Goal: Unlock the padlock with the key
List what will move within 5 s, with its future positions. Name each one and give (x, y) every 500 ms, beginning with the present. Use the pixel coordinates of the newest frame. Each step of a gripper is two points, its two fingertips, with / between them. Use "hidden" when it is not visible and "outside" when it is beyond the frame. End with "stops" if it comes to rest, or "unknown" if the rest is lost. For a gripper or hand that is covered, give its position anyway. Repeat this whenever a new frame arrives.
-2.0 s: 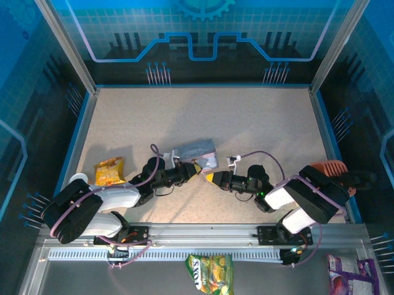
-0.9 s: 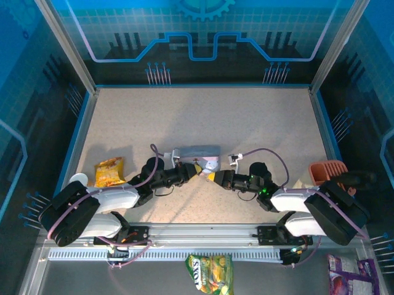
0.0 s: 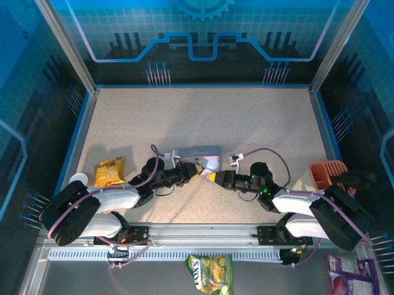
small dark padlock: (200, 171) (201, 171) (202, 170) (203, 169) (206, 171) (205, 171) (202, 173) (200, 177) stops
small silver key: (206, 176) (207, 176) (211, 174) (207, 175) (212, 172) (217, 172) (217, 181) (213, 189) (210, 192) (207, 194) (206, 194)
robot's left gripper: (201, 170)/(202, 169) (202, 170)/(202, 170) (203, 171)/(204, 170) (203, 168)/(204, 168) (209, 170)/(210, 169) (204, 173)/(205, 172) (201, 176)/(203, 175) (191, 182)/(200, 181) (197, 180)/(204, 184) (204, 188)/(208, 191) (206, 189)/(209, 192)
robot's right gripper: (210, 177)/(210, 177) (211, 176)/(211, 176) (213, 174)/(213, 174) (212, 174)/(212, 174) (212, 173)/(212, 173) (220, 173)/(220, 173) (220, 184)/(220, 184) (215, 191)/(215, 191) (210, 194)/(211, 194) (209, 197)/(209, 197) (208, 196)/(208, 196)

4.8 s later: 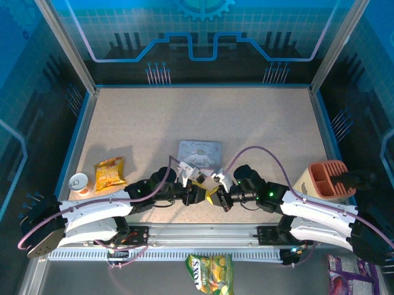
small silver key: (206, 194) (206, 193) (206, 189) (206, 181) (205, 179) (203, 178) (203, 178) (202, 178) (209, 177) (216, 176) (219, 178)
robot's left gripper: (205, 189)/(209, 192) (208, 190)/(209, 192) (206, 183)/(206, 183) (204, 176)/(204, 176) (205, 172)/(205, 172) (202, 171)/(202, 171) (202, 170)/(202, 170) (201, 171)/(201, 171) (200, 170)/(200, 170) (185, 170)/(193, 169) (190, 179)/(201, 179)
robot's right gripper: (208, 197)/(208, 197) (207, 197)/(207, 197) (209, 190)/(211, 188) (209, 182)/(213, 179) (205, 180)/(207, 179) (204, 179)/(205, 178) (204, 179)/(205, 178) (203, 180)/(204, 179) (204, 179)/(204, 179) (217, 178)/(217, 178) (223, 183)/(223, 183)

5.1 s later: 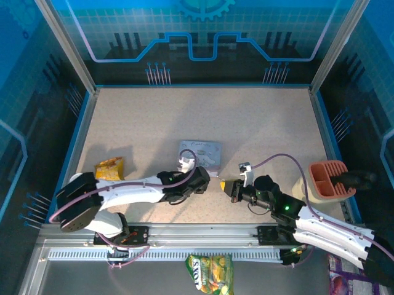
robot's left gripper: (191, 180)/(203, 180) (199, 173)/(210, 174) (197, 172)/(208, 174) (191, 175)/(203, 177) (193, 174)/(204, 174) (197, 173)/(204, 173) (200, 175)/(204, 175) (193, 178)/(201, 177) (193, 176)/(199, 176) (194, 175)/(202, 174) (196, 174)/(205, 174)

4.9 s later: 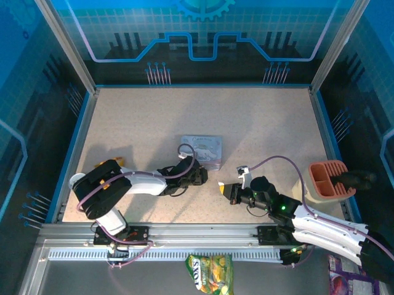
blue and pink tin box: (201, 152) (200, 151) (200, 150) (200, 148) (200, 147) (200, 151) (202, 156) (201, 158) (200, 160) stops
small silver key: (220, 183) (220, 183) (219, 183) (219, 182) (220, 183) (217, 188) (211, 191) (208, 189) (206, 188) (204, 187) (203, 186)
robot's left gripper: (196, 174)/(205, 174) (197, 173)/(202, 173) (197, 172)/(204, 172) (195, 166)/(207, 167) (196, 165)/(203, 166) (197, 167)/(203, 168) (197, 175)/(202, 173) (198, 178)/(203, 175) stops
robot's right gripper: (222, 187)/(222, 187) (222, 187)/(222, 187) (221, 186)/(221, 186) (221, 186)/(221, 186) (222, 186)/(222, 186) (218, 191)/(218, 191) (211, 193)/(211, 193) (209, 192)/(209, 192) (209, 192)/(209, 192) (207, 190)/(207, 190) (206, 190)/(206, 190)

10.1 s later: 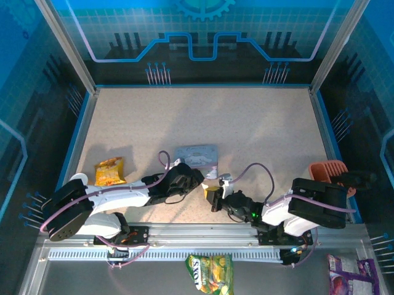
robot's right gripper: (207, 189)/(207, 189) (206, 187)/(206, 187) (206, 188)/(210, 186) (212, 189)/(218, 184) (205, 188)/(210, 180) (203, 185)/(207, 178) (203, 182)/(206, 177) (204, 180)/(207, 176) (206, 178)/(206, 178) (205, 183)/(205, 183) (204, 187)/(205, 186)

